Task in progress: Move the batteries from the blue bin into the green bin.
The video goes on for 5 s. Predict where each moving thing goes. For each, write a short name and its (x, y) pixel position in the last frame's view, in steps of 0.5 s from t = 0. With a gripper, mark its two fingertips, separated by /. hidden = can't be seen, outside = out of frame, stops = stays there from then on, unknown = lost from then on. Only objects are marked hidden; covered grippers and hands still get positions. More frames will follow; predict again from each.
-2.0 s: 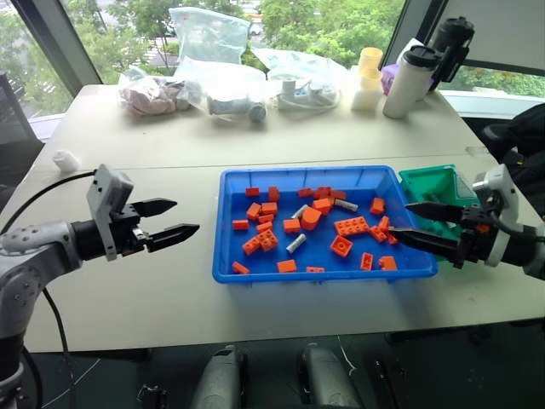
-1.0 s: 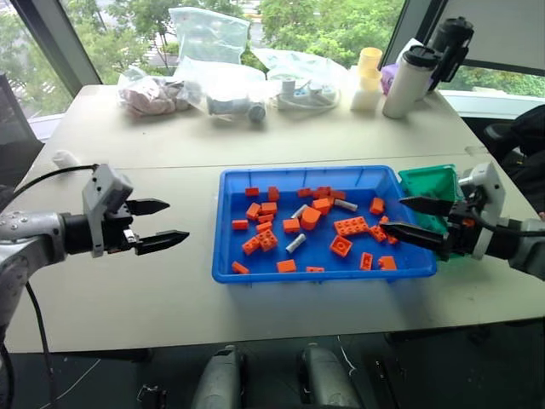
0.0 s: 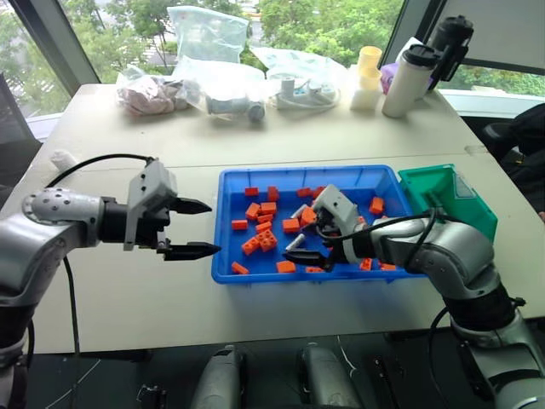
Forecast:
silver battery: (296, 243) (296, 243) (296, 243) (291, 256) (289, 256) (291, 256) (323, 209) (365, 151) (422, 147) (437, 190) (427, 196)
two-stud orange brick: (315, 270) (315, 270) (315, 270) (315, 270) (312, 269) (315, 270) (315, 266) (319, 262) (318, 258) stops
left gripper: (212, 209)/(221, 248) (214, 207)/(225, 245) (215, 205)/(227, 243) (215, 200)/(228, 237) (218, 198)/(230, 234) (217, 204)/(230, 240) (222, 191)/(235, 228) (227, 177)/(242, 213) (253, 156)/(271, 191) (259, 166)/(275, 202) (240, 175)/(254, 211)
right gripper: (302, 228)/(282, 254) (300, 226)/(282, 254) (295, 233)/(280, 252) (300, 214)/(284, 233) (300, 196)/(299, 237) (285, 228)/(307, 268) (317, 193)/(333, 222) (361, 144)/(365, 160) (421, 149)/(416, 154) (435, 185)/(432, 190) (424, 120)/(389, 135)

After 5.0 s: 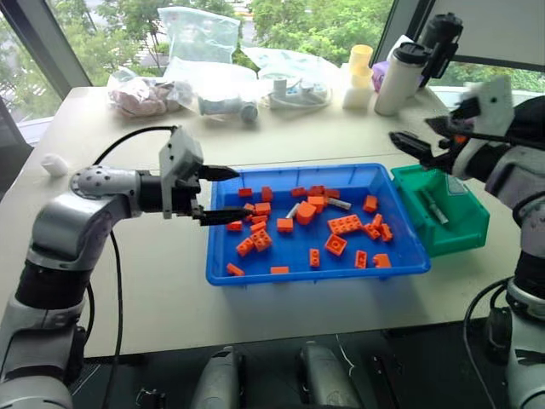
silver battery: (294, 211) (296, 211) (299, 211) (297, 212) (289, 212) hidden (290, 211) (303, 187) (372, 166) (443, 192) (438, 209)
silver battery: (339, 204) hidden hidden hidden hidden hidden hidden hidden (358, 204) stops
rounded orange block: (306, 213) (308, 213) (311, 214) (313, 213) (321, 215) (325, 214) hidden hidden (329, 214) stops
small orange brick: (284, 225) (287, 225) (290, 225) (290, 225) (291, 226) (291, 226) (292, 226) (298, 227) stops
left gripper: (240, 175)/(254, 211) (222, 182)/(236, 220) (218, 193)/(231, 232) (220, 187)/(232, 227) (222, 185)/(235, 224) (223, 186)/(236, 224) (223, 187)/(237, 225) (233, 185)/(248, 222) (259, 184)/(274, 222) (272, 183)/(285, 220) (261, 172)/(275, 209)
right gripper: (424, 120)/(389, 135) (351, 166)/(328, 188) (318, 198)/(302, 226) (316, 202)/(304, 219) (310, 201)/(300, 209) (287, 189)/(267, 209) (283, 201)/(270, 220) (299, 182)/(293, 190) (371, 163)/(367, 169) (437, 171)/(426, 180) (424, 142)/(392, 158)

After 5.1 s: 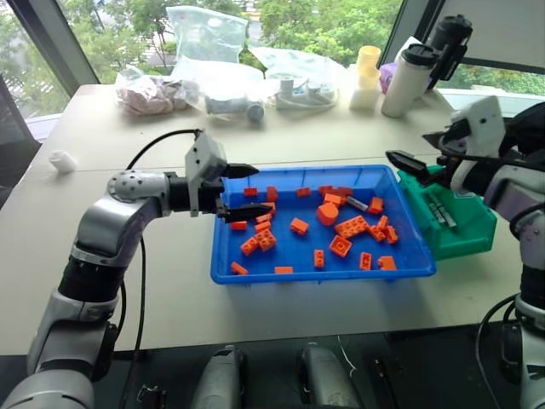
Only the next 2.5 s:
silver battery: (357, 204) (357, 204) (368, 207) (381, 181) (433, 181) (462, 195)
small orange brick: (284, 270) (284, 270) (293, 270) stops
left gripper: (259, 170)/(273, 207) (234, 185)/(244, 223) (238, 183)/(250, 222) (247, 180)/(255, 220) (259, 172)/(271, 212) (262, 170)/(275, 209)
right gripper: (422, 136)/(385, 153) (372, 186)/(347, 202) (358, 199)/(347, 206) (365, 173)/(358, 179) (420, 169)/(414, 174) (452, 181)/(448, 187)

